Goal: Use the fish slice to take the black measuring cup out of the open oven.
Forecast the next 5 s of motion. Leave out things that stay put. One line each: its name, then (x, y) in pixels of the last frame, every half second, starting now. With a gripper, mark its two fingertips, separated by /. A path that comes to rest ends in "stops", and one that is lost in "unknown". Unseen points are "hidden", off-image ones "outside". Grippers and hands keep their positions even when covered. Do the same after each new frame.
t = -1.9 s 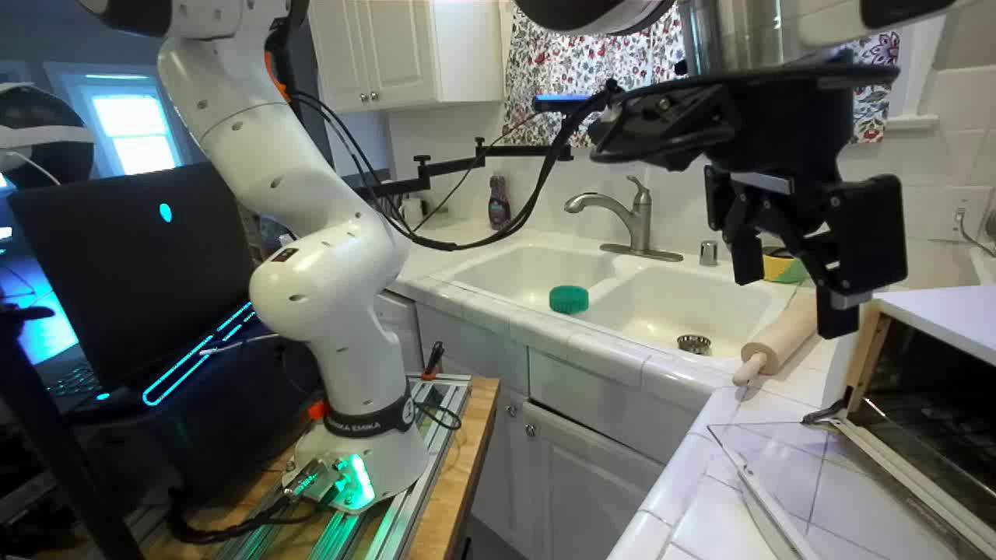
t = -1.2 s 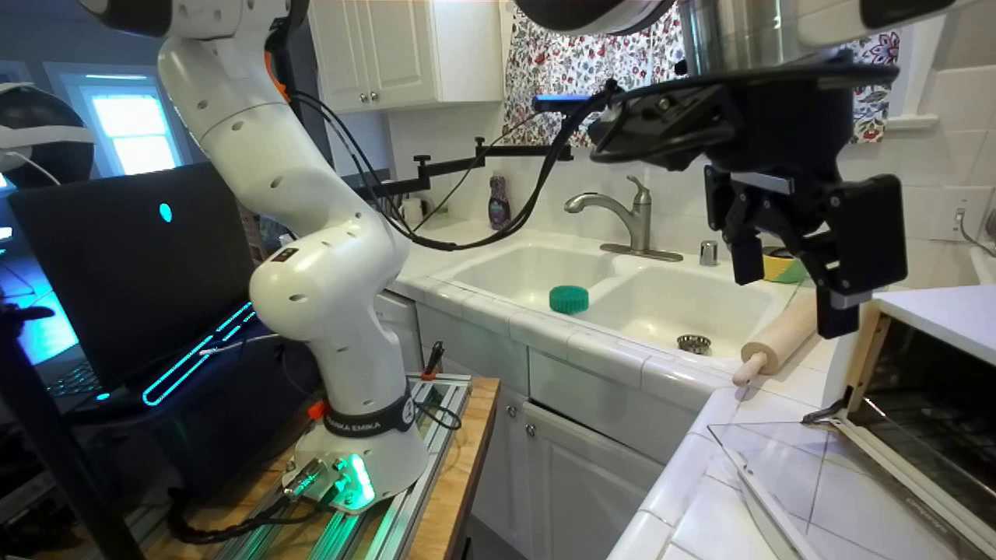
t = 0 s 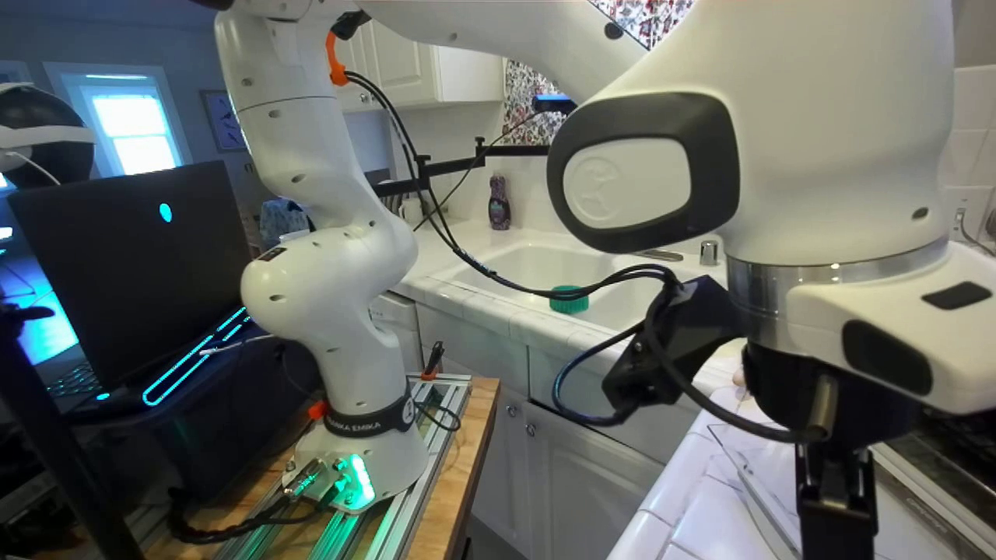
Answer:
fish slice with orange handle: hidden hidden hidden hidden hidden hidden hidden (673, 548) (724, 445) (771, 438) (818, 432)
gripper: outside/(836, 500) outside/(802, 527) outside outside outside outside outside outside/(610, 537) (568, 442)/(565, 424) (614, 388)/(608, 374) (684, 407)/(677, 391)

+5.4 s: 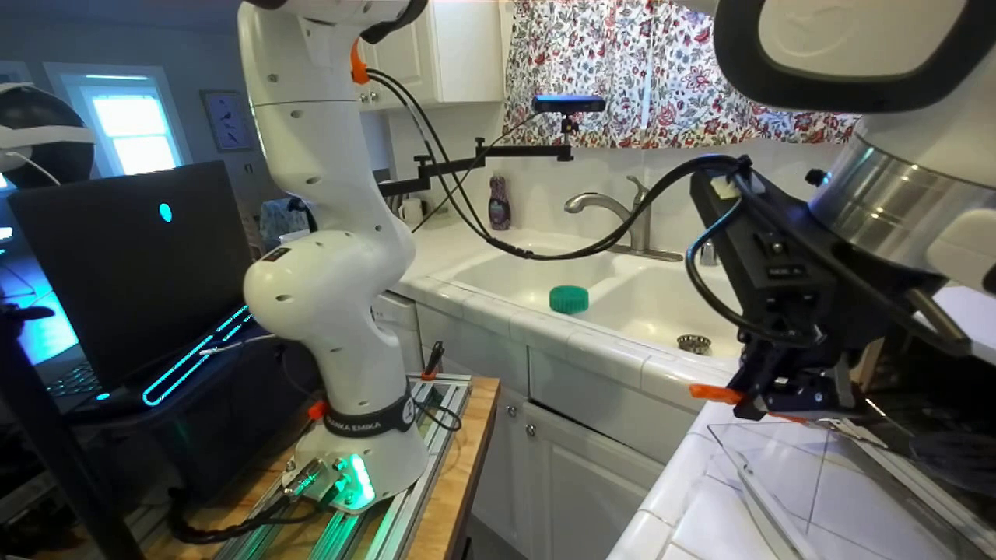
fish slice with orange handle: (856, 426) (863, 427) (870, 429) (877, 431) (884, 435) (891, 440) (895, 442) (900, 444) (915, 446) (928, 446) (940, 446)
gripper: (743, 416)/(736, 399) (775, 430)/(771, 413) (777, 417)/(774, 401) (775, 404)/(772, 389) (793, 411)/(788, 395) (810, 424)/(805, 408) (813, 426)/(808, 409) (817, 428)/(811, 412) (858, 438)/(849, 421) (895, 449)/(885, 431) (923, 454)/(911, 436)

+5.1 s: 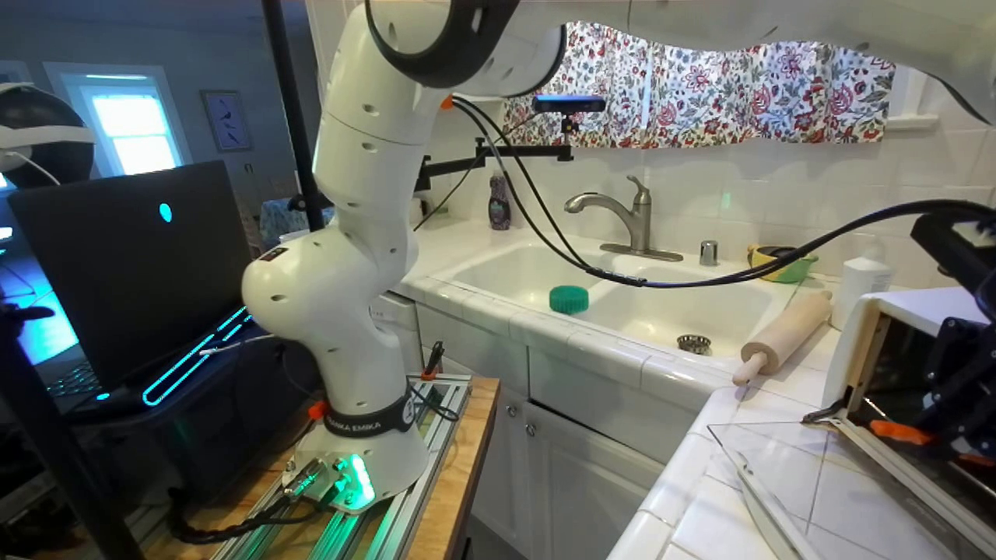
fish slice with orange handle: (943, 446) (952, 455) (962, 463) (965, 470) (958, 474) (950, 479) (931, 487) (916, 483) (891, 478) (868, 494) (811, 512)
gripper: (930, 456)/(918, 437) (955, 459)/(942, 440) outside/(983, 468) outside/(988, 470) outside/(991, 471) (967, 499)/(953, 477) (905, 492)/(892, 471) (869, 484)/(858, 464) (809, 463)/(800, 444) (760, 473)/(755, 454) (708, 487)/(707, 467)

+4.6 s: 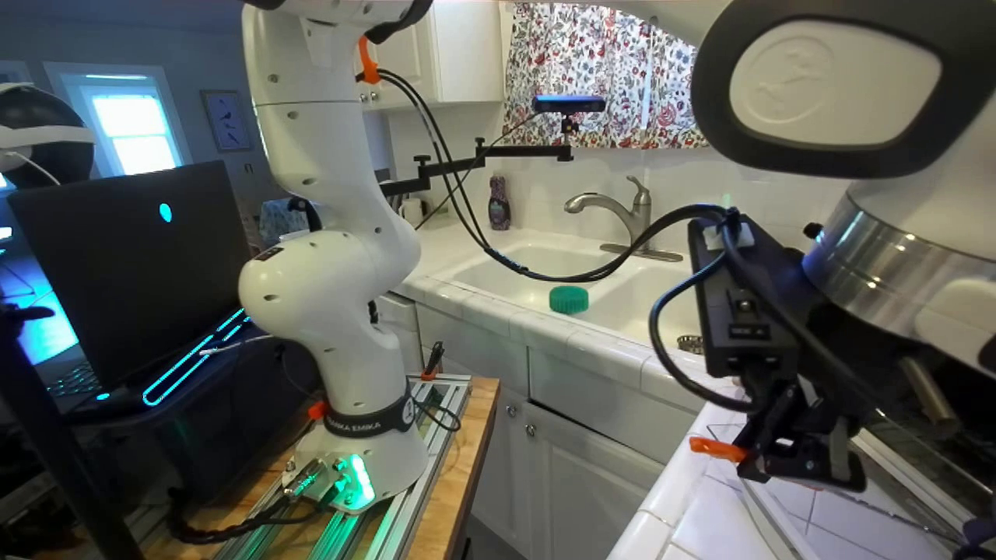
fish slice with orange handle: (864, 498) (798, 515) (756, 533) (716, 552) hidden hidden hidden hidden hidden hidden hidden
gripper: (749, 476)/(745, 456) (704, 493)/(705, 472) (699, 536)/(705, 512) outside outside outside outside outside outside outside outside

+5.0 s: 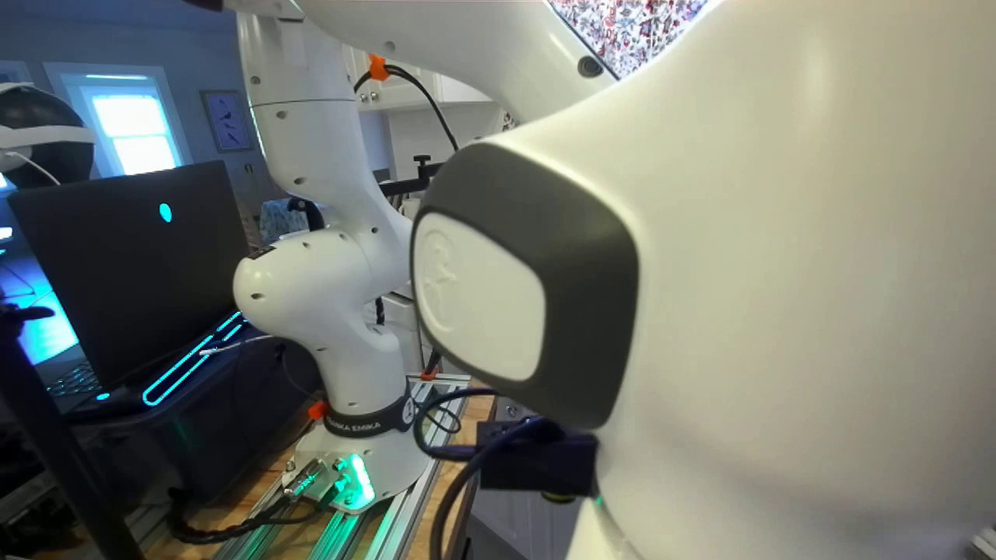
gripper: outside outside outside outside outside outside outside outside outside outside outside/(857, 557)

